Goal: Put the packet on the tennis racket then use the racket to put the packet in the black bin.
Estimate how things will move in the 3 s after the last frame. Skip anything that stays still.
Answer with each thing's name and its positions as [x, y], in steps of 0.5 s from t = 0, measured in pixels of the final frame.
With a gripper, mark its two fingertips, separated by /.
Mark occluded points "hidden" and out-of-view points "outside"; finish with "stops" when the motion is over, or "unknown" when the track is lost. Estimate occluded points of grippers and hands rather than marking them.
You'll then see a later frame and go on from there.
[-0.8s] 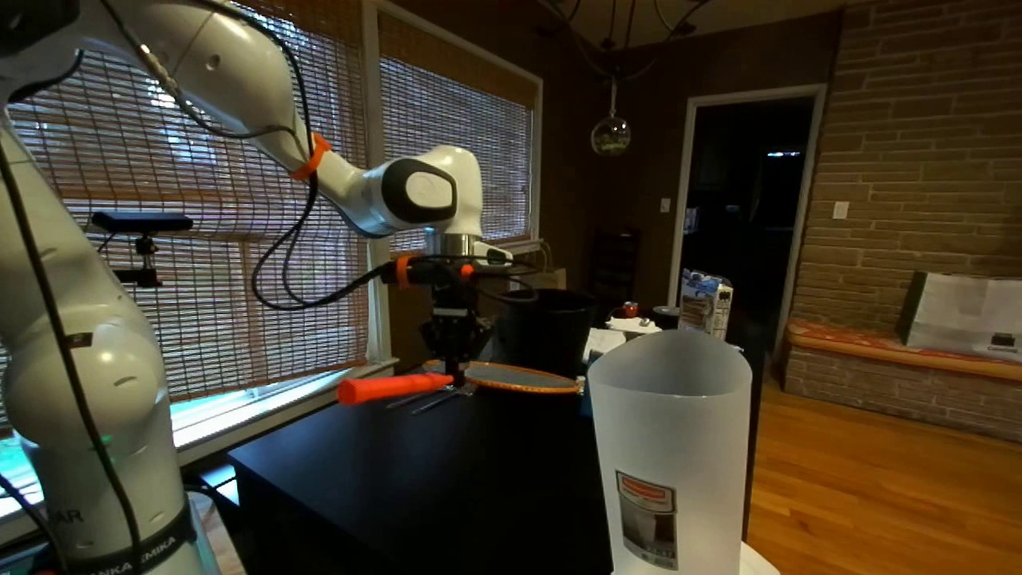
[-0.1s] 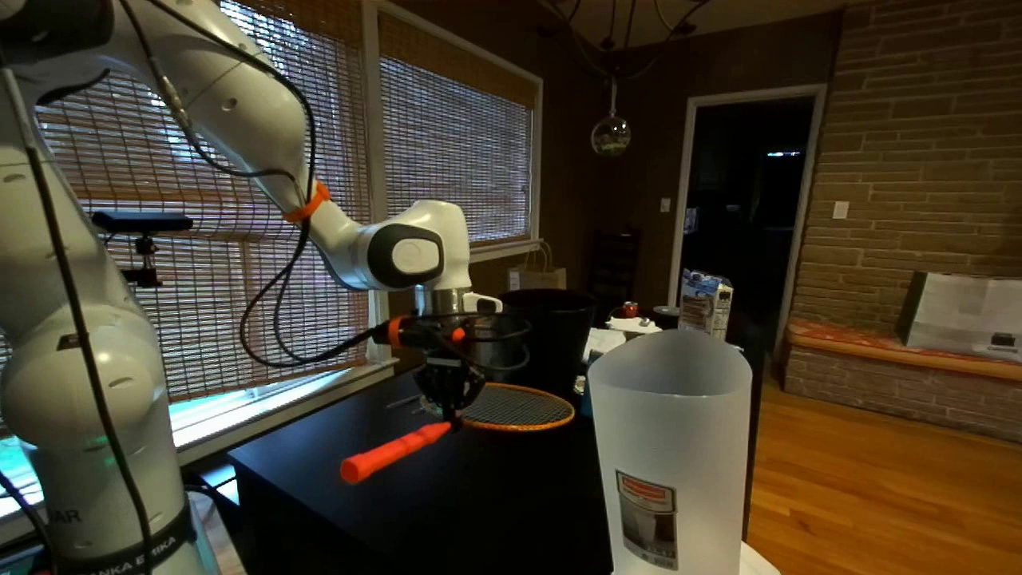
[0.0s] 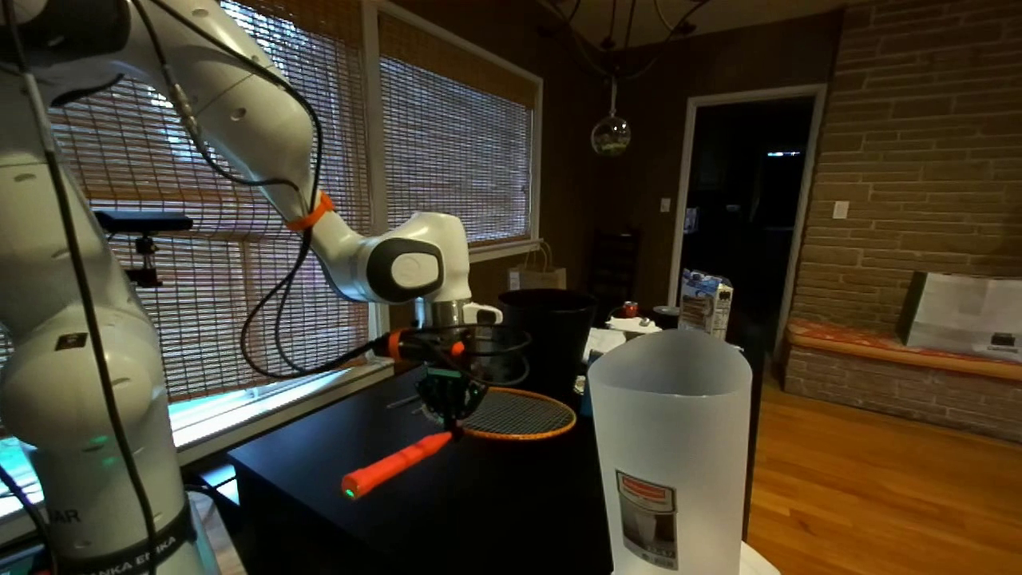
orange racket: [476, 430] [477, 457] [473, 478] [468, 498] stops
gripper: [459, 437]/[454, 436] [462, 463]/[457, 462] [457, 490]/[452, 488] [455, 505]/[450, 503] [468, 499]/[445, 493] [485, 449]/[445, 441] [493, 386]/[454, 382]

